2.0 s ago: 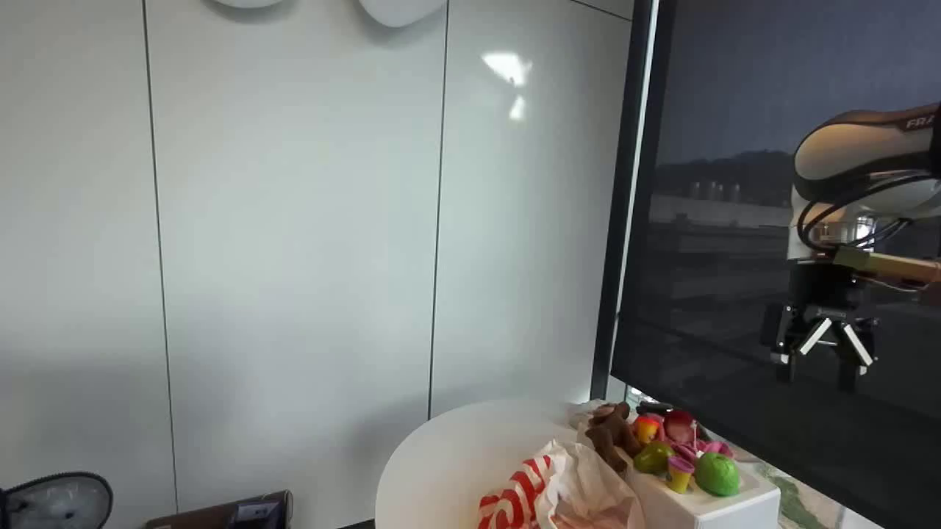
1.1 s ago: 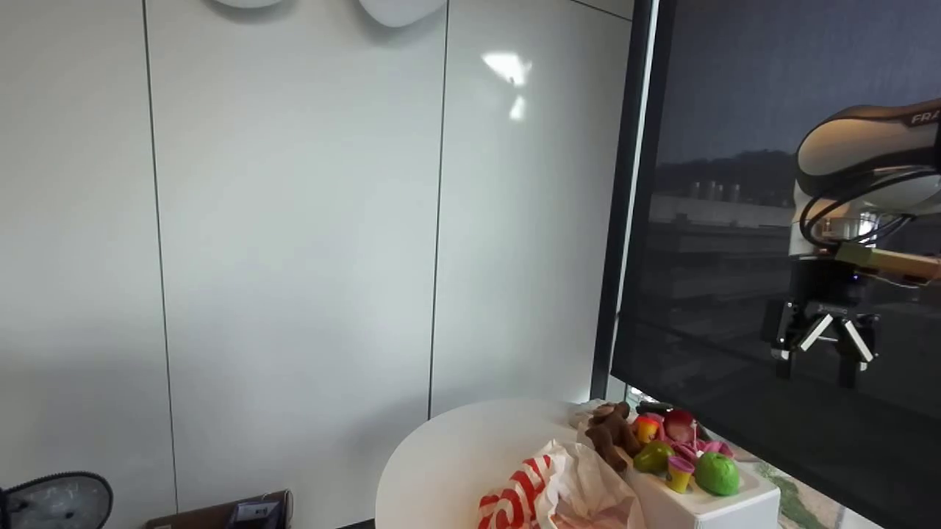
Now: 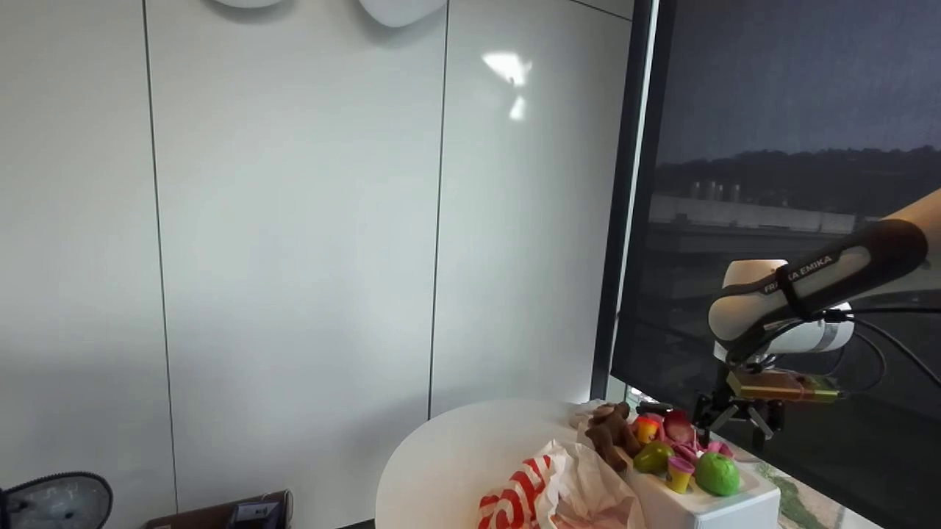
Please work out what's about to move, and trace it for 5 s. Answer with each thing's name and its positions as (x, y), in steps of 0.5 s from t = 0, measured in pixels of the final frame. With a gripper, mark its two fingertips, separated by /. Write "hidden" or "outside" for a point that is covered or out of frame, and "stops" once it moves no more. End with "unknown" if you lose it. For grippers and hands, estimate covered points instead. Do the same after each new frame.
bright green toy fruit: (718, 473) (718, 473) (715, 472) (713, 470) (712, 465) (718, 439) (660, 483) (615, 525) (595, 508) (604, 527) (597, 528)
gripper: (756, 448)/(706, 445) (766, 458)/(717, 460) (758, 469)/(711, 469) (743, 475)/(697, 475) (733, 471)/(700, 471) (738, 436)/(705, 439) (684, 477)/(654, 487) (627, 525)/outside (612, 498)/(588, 518) (629, 477)/(591, 486) (691, 428)/(647, 426)

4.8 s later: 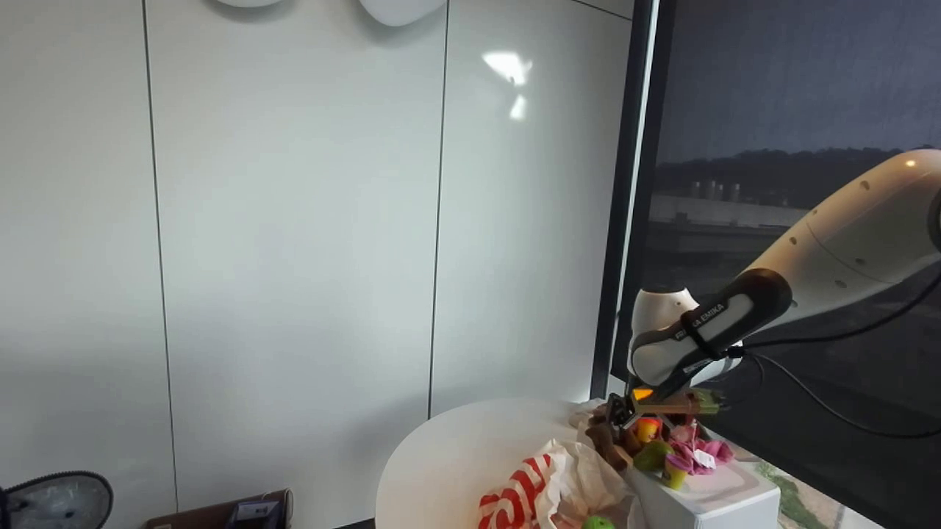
yellow tub with pink lid: (675, 472) (675, 472) (675, 472) (675, 472) (668, 470) (651, 478) (618, 509) (594, 525) hidden hidden hidden
gripper: (663, 437)/(622, 437) (705, 447)/(659, 443) (696, 476)/(650, 469) (697, 477)/(654, 472) (688, 475)/(666, 473) (659, 483)/(637, 482) (623, 524)/(602, 528) outside (595, 517)/outside (635, 437)/(598, 438) (653, 429)/(614, 427)

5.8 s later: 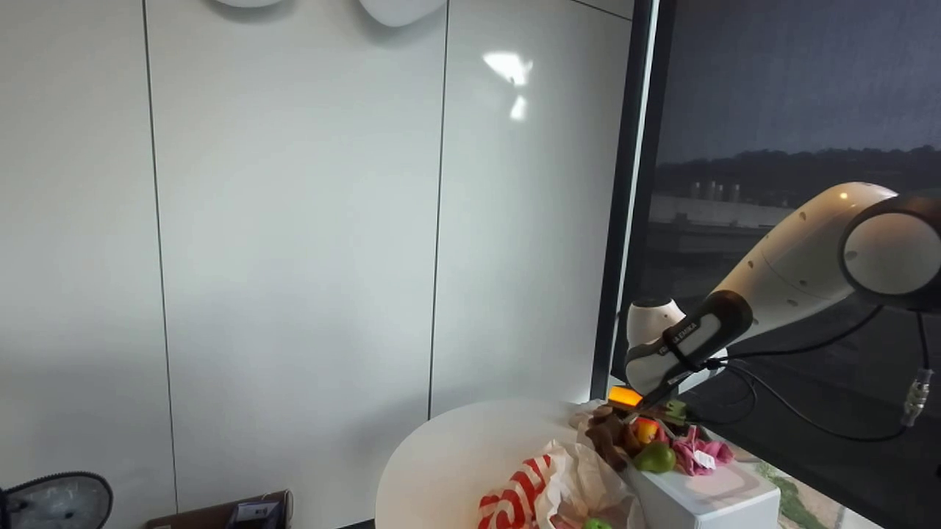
olive green toy pear: (654, 457) (654, 457) (652, 457) (648, 454) (628, 457) (607, 500) (584, 514) stops
gripper: (670, 443)/(629, 431) (677, 455)/(636, 443) (679, 464)/(641, 449) (673, 460)/(644, 447) (650, 457)/(619, 447) (625, 510)/(592, 508) (597, 510)/(565, 509) (608, 468)/(570, 461) (626, 432)/(589, 423) (621, 440)/(584, 432) (620, 446)/(587, 440)

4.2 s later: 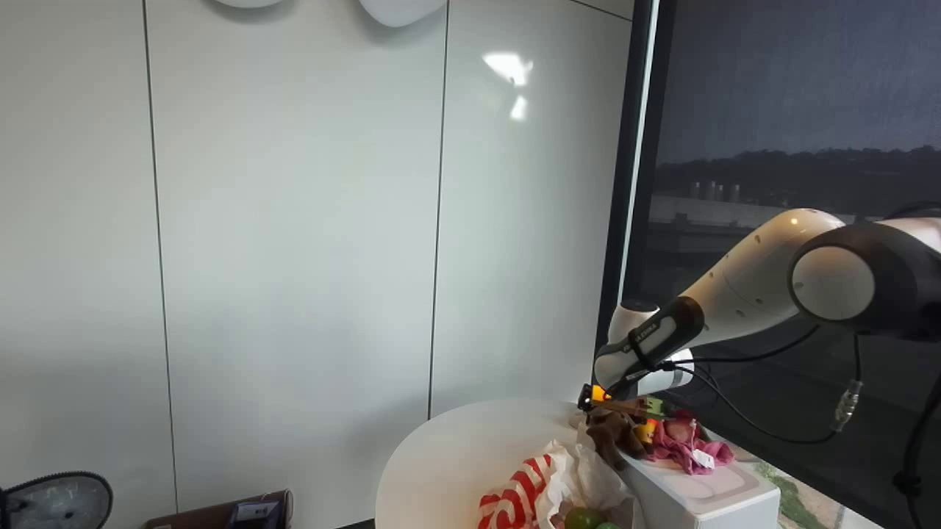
brown plush animal: (612, 432) (612, 432) (614, 430) (616, 427) (617, 420) (621, 419) (636, 449) (639, 483) (615, 509) (591, 514) (581, 524)
yellow tub with orange lid: (647, 429) hidden hidden hidden (638, 433) (629, 437) (619, 431) (613, 426) (612, 425) (612, 425) hidden
gripper: (626, 431)/(589, 422) (622, 444)/(585, 437) (615, 443)/(590, 438) (607, 433)/(600, 431) (610, 413)/(604, 412) (613, 404)/(607, 402) (631, 431)/(625, 429) (636, 476)/(630, 474) (610, 512)/(605, 511) (587, 504)/(583, 504) outside

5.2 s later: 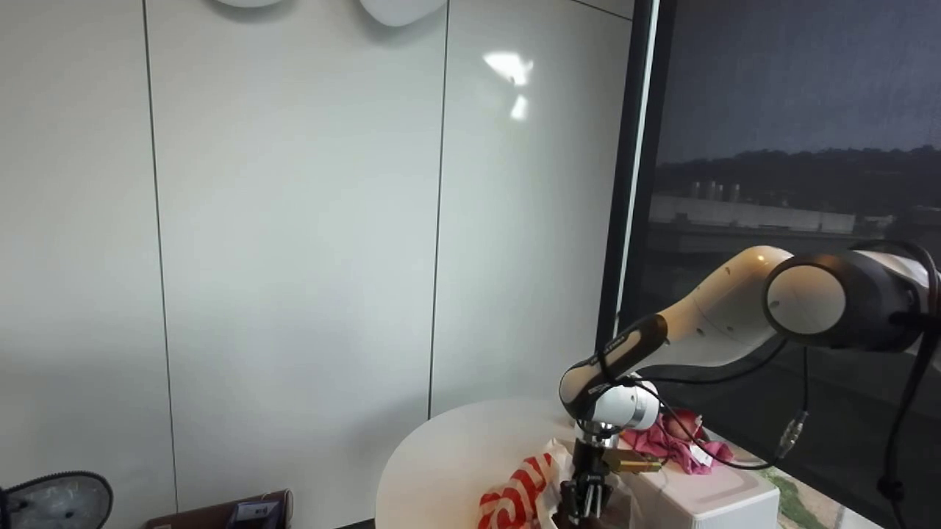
yellow tub with orange lid: hidden (612, 425) (612, 425) (612, 425) (612, 425) (612, 425) (612, 425) (613, 428) (613, 435) (612, 445) (601, 501)
gripper: outside (587, 466)/(563, 465) (601, 411)/(571, 407) (609, 412)/(577, 407) (625, 411)/(591, 405) (631, 419)/(596, 413) (633, 425)/(599, 418) (629, 425)/(608, 420) (625, 409)/(604, 406) (629, 444)/(605, 443) (615, 498)/(592, 499)

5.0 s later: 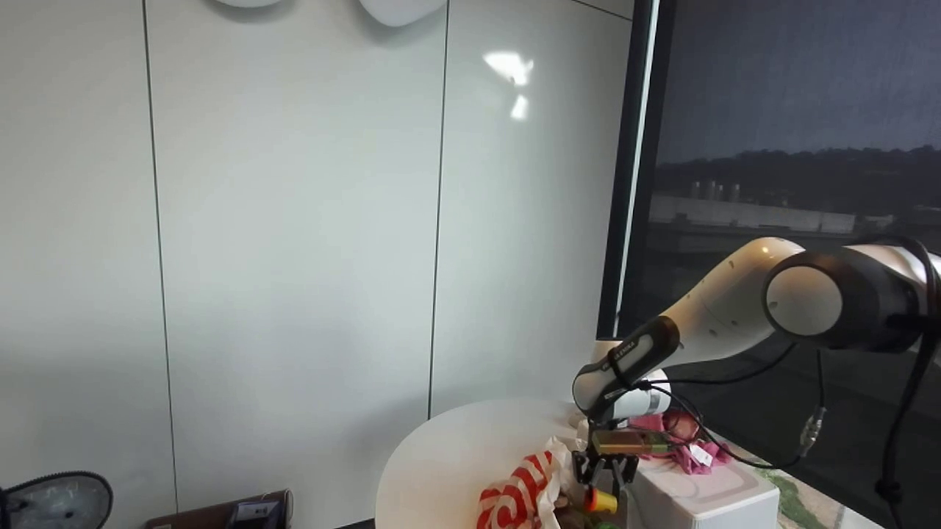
yellow tub with orange lid: (601, 501) (597, 513) (615, 520) stops
red plush radish: (681, 425) (681, 425) (681, 425) (681, 425) (681, 425) (681, 425) (682, 424) (685, 421) (672, 391) (634, 390) (607, 419)
gripper: (615, 498)/(592, 499) (607, 496)/(575, 500) (609, 423)/(575, 422) (662, 402)/(626, 393) (691, 414)/(654, 401) (706, 424)/(668, 411) (707, 435)/(675, 424) (701, 423)/(689, 420) (681, 380)/(676, 378) (641, 381)/(637, 379) (614, 421)/(608, 420)

